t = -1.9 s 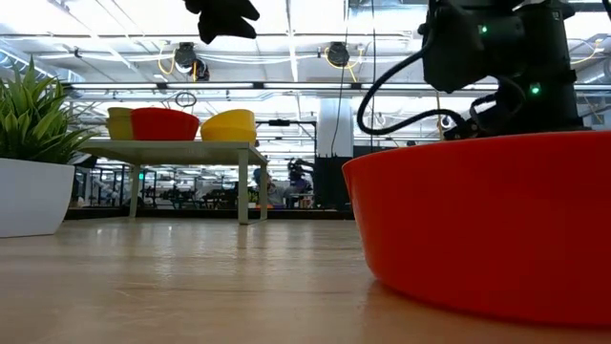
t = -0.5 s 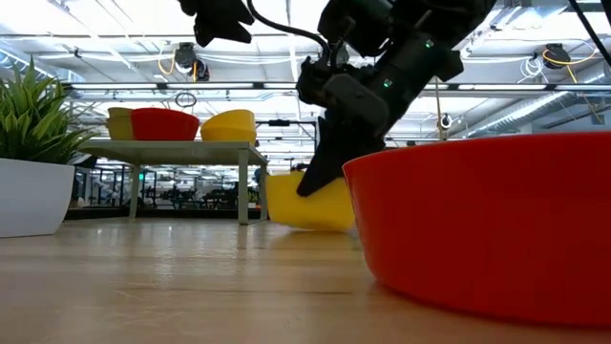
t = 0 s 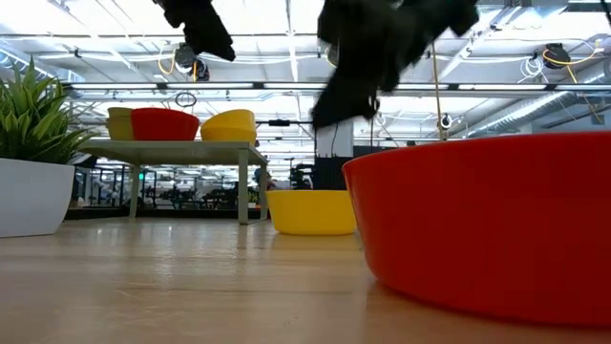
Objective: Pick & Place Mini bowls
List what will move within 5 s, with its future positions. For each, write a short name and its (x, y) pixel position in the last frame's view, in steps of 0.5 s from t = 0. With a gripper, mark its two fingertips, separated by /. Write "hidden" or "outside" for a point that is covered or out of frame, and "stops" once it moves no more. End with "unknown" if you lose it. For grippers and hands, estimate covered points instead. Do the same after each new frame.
yellow mini bowl: (312, 212) (312, 212) (309, 208) (305, 204) (295, 166) (260, 82) (236, 79) (225, 113) (221, 121) (221, 124) (221, 126)
robot's left gripper: (237, 59)/(231, 45) (256, 102)/(238, 97) (295, 161)/(275, 171) (296, 215)/(280, 230) (295, 200)/(294, 201) (286, 45)/(286, 45) (241, 91)/(242, 92) (244, 110)/(245, 110) (235, 122)/(237, 123) (234, 120)/(239, 123) (240, 104)/(248, 108)
robot's right gripper: (302, 113)/(304, 126) outside/(366, 7) (404, 5)/(388, 34) outside/(385, 22) outside/(384, 19) outside/(382, 15) stops

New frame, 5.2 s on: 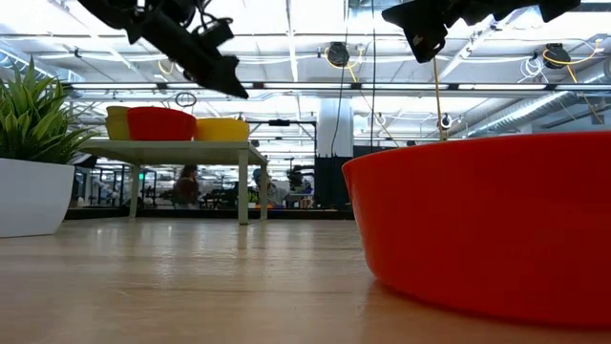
robot's left gripper: (240, 93)/(249, 96) (262, 74)/(263, 57) (260, 38)/(252, 12) (249, 29)/outside (238, 13)/outside (236, 27)/outside (233, 33)/(219, 1) (226, 42)/(211, 11) (226, 42)/(213, 13) (230, 45)/(218, 19) (231, 45)/(220, 20)
robot's right gripper: outside/(380, 10) outside (446, 42)/(434, 89) outside outside (448, 29)/(450, 62) outside outside outside (412, 181)/(412, 182) (352, 194)/(353, 195)

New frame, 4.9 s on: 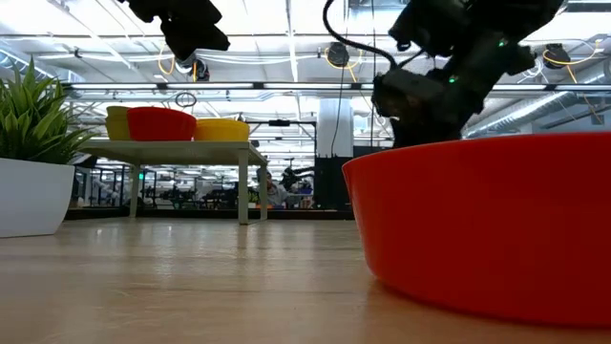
yellow mini bowl: hidden (319, 198) (305, 211) (298, 212) (300, 212) (306, 212) (304, 209) (295, 204) (284, 198) (262, 169) (239, 140)
robot's left gripper: (231, 45)/(218, 19) (233, 42)/(222, 17) (231, 46)/(219, 21) (245, 79)/(230, 66) (273, 155)/(261, 156) (281, 188)/(272, 192) (276, 195)/(268, 201) (270, 202)/(262, 208) (275, 197)/(274, 197) (303, 76)/(303, 76) (245, 87)/(245, 87)
robot's right gripper: (368, 191)/(369, 192) (289, 190)/(289, 191) (283, 137)/(286, 149) outside outside (454, 11)/(437, 38) (473, 3)/(451, 28) (488, 10)/(464, 34) (489, 5)/(465, 30) (490, 9)/(465, 30) outside/(477, 17)

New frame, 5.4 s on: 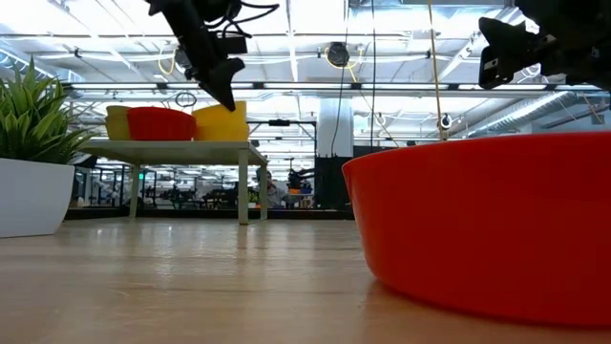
red mini bowl: (506, 226) (506, 226) (506, 226) (506, 226) (506, 226) (506, 226) (506, 226) (466, 197) (420, 182) (363, 74) (199, 28)
robot's left gripper: (234, 109)/(235, 109) (230, 113)/(231, 113) (226, 101)/(229, 102) (270, 61)/(267, 47) (287, 95)/(258, 84) (353, 109)/(321, 114) (418, 115)/(337, 126) (361, 221)/(329, 236) (370, 210)/(367, 212) (354, 56)/(354, 56) (212, 16)/(212, 16)

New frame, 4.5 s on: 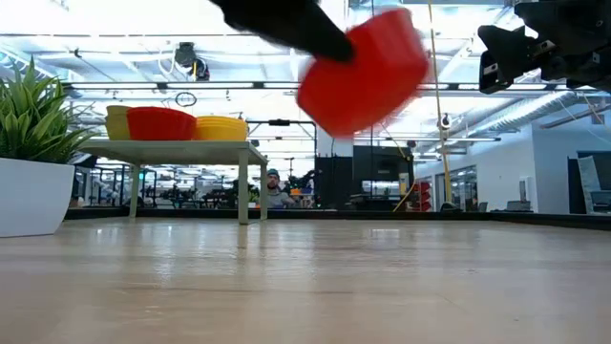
red mini bowl: (363, 74) (199, 28) (171, 67) (156, 95) (159, 102) (155, 104) (153, 111) (155, 117) stops
robot's left gripper: (354, 56)/(354, 56) (212, 16)/(212, 16) (169, 69)/(169, 69) (174, 94)/(175, 94) (175, 99)/(176, 99) (170, 101)/(171, 101) (171, 109)/(173, 110) (168, 106)/(174, 106) (161, 88)/(168, 88) (168, 65)/(173, 56) (112, 7)/outside

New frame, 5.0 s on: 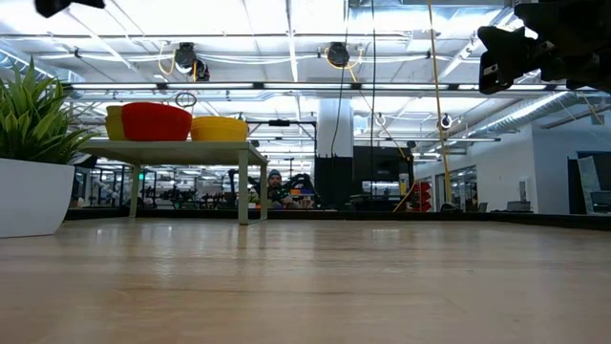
robot's left gripper: (112, 7)/outside (122, 11)/outside outside (153, 17)/(145, 3) (164, 76)/(161, 67) (157, 111)/(160, 108) (162, 105)/(162, 102) stops
robot's right gripper: (507, 7)/(476, 26) (507, 7)/(476, 26) (507, 7)/(476, 26) (507, 7)/(476, 26) (507, 7)/(476, 26) (507, 7)/(476, 26) (511, 9)/(479, 28) (524, 34)/(492, 50) (534, 11)/(501, 29) (495, 67)/(476, 79) (476, 97)/(464, 105)

